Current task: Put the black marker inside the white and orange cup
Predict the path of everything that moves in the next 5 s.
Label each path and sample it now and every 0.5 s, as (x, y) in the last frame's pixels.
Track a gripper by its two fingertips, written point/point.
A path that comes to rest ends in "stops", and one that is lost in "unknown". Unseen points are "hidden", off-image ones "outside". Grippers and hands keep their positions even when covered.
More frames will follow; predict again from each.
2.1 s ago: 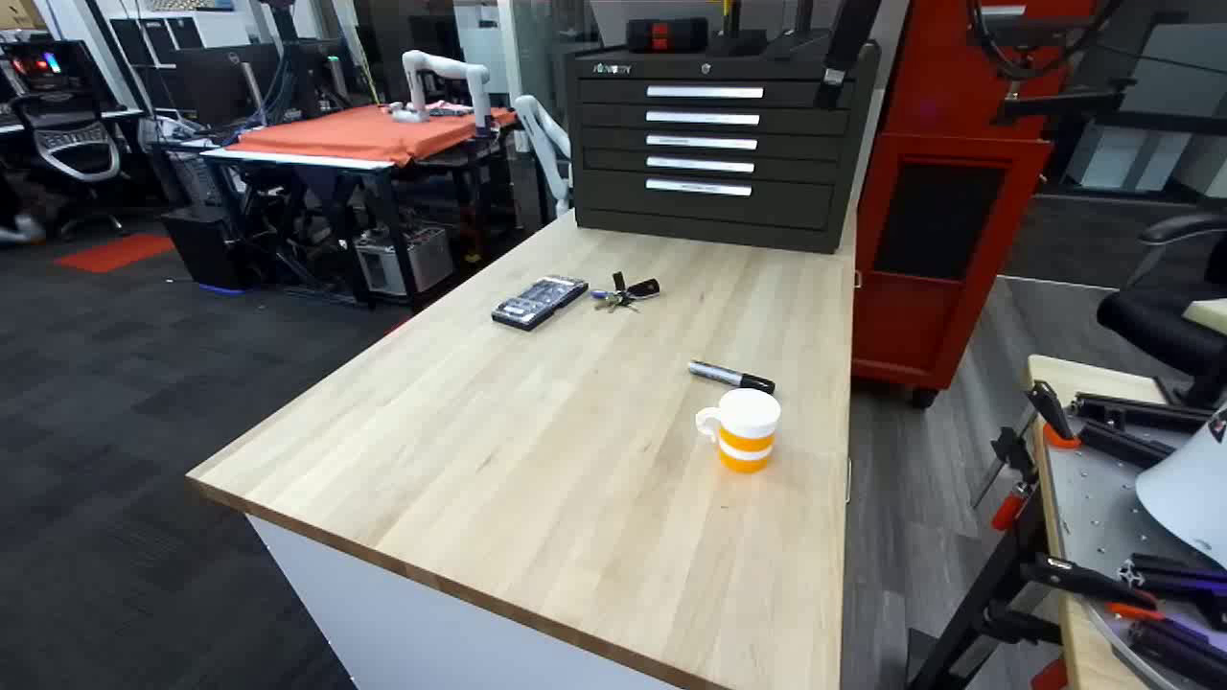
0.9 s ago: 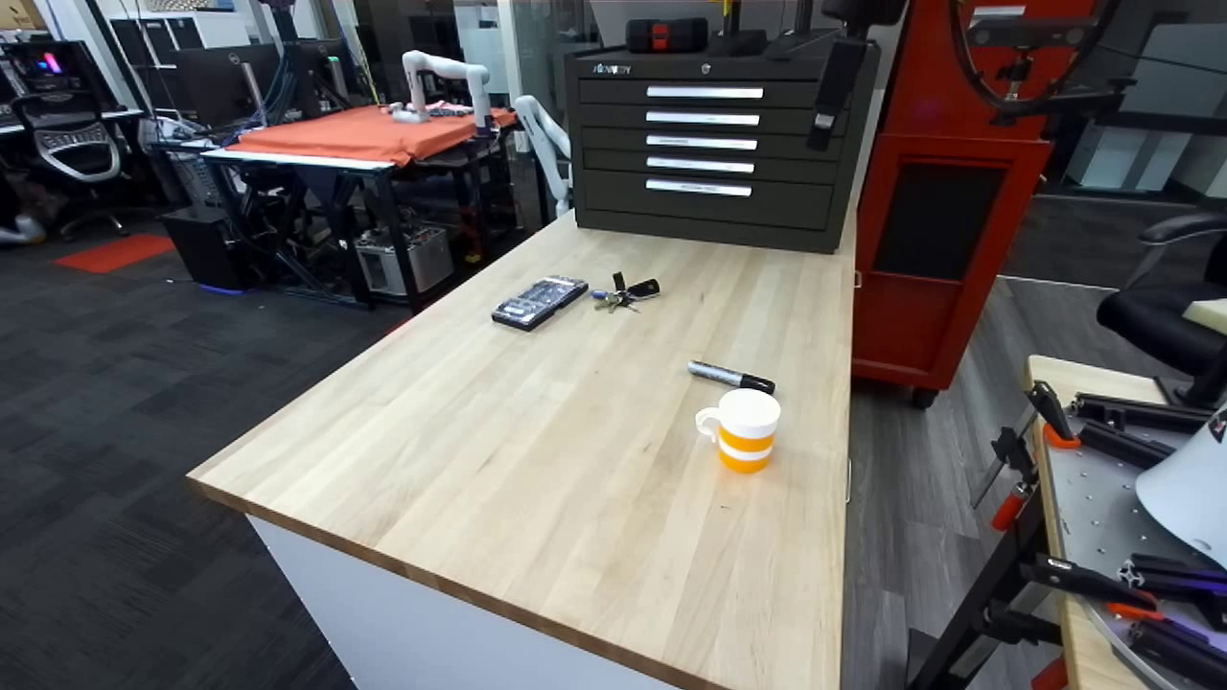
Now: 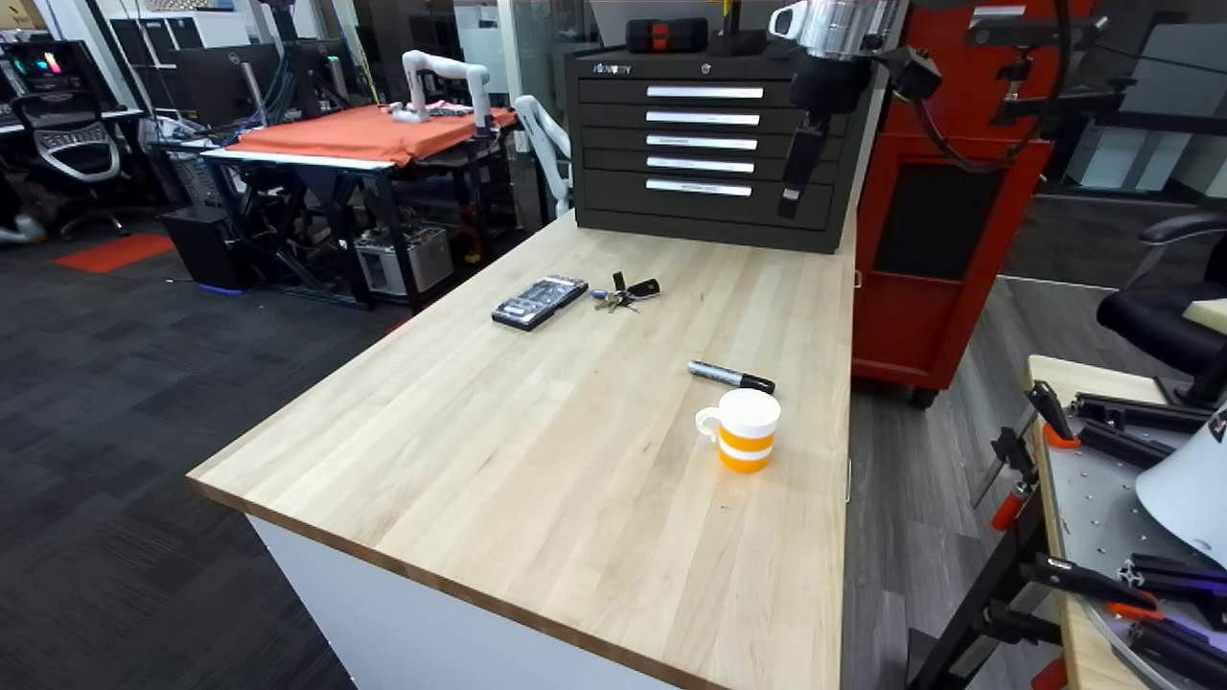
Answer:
gripper: (794, 192)/(785, 214) (794, 197)/(785, 219) (786, 237)/(776, 262) (775, 274)/(765, 300) (770, 306)/(761, 334) (767, 325)/(758, 354) (764, 344)/(755, 374) (753, 362)/(744, 392) (750, 380)/(741, 404) (740, 383)/(736, 393) (742, 380)/(738, 388)

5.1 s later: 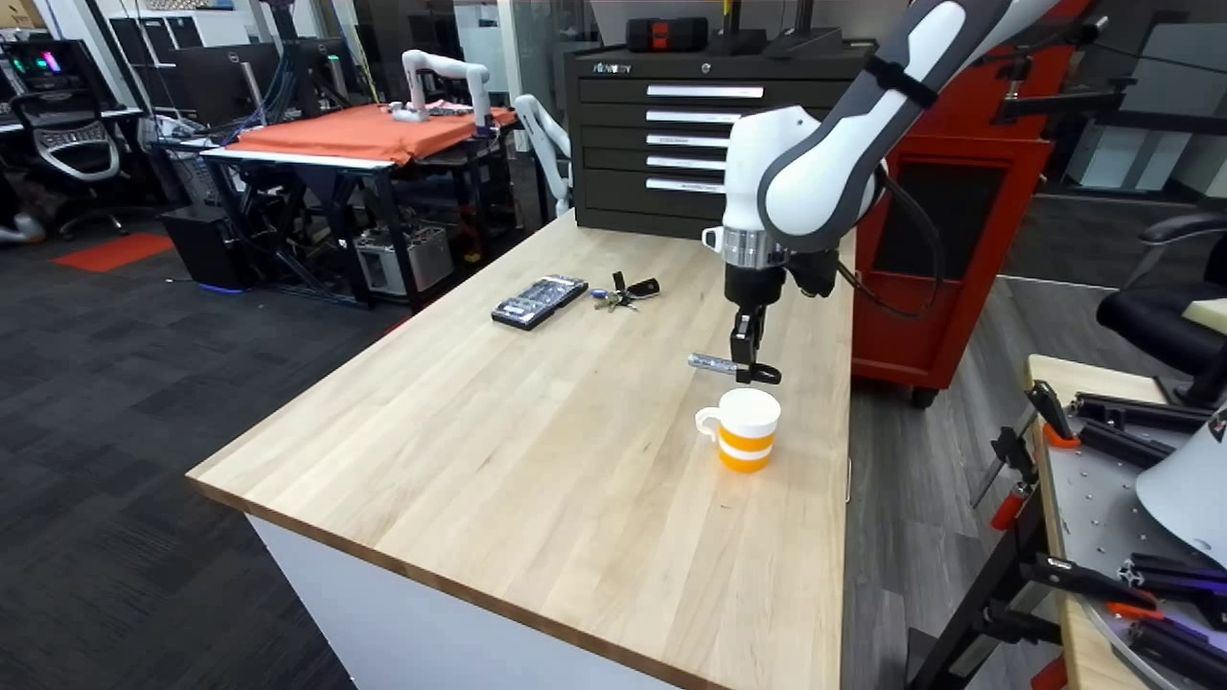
black and grey marker: (734, 368) (758, 328) (771, 326) (785, 327) (798, 328) (779, 342) (766, 353) (769, 361) (767, 372) (758, 402) (756, 404)
gripper: (746, 372)/(743, 380) (769, 331)/(768, 339) (798, 317)/(804, 325) (806, 327)/(817, 333) (803, 321)/(817, 327) (786, 330)/(801, 335) (767, 342)/(781, 346) (772, 346)/(786, 348) (770, 360)/(785, 362) (757, 368)/(779, 371) (734, 357)/(775, 362)

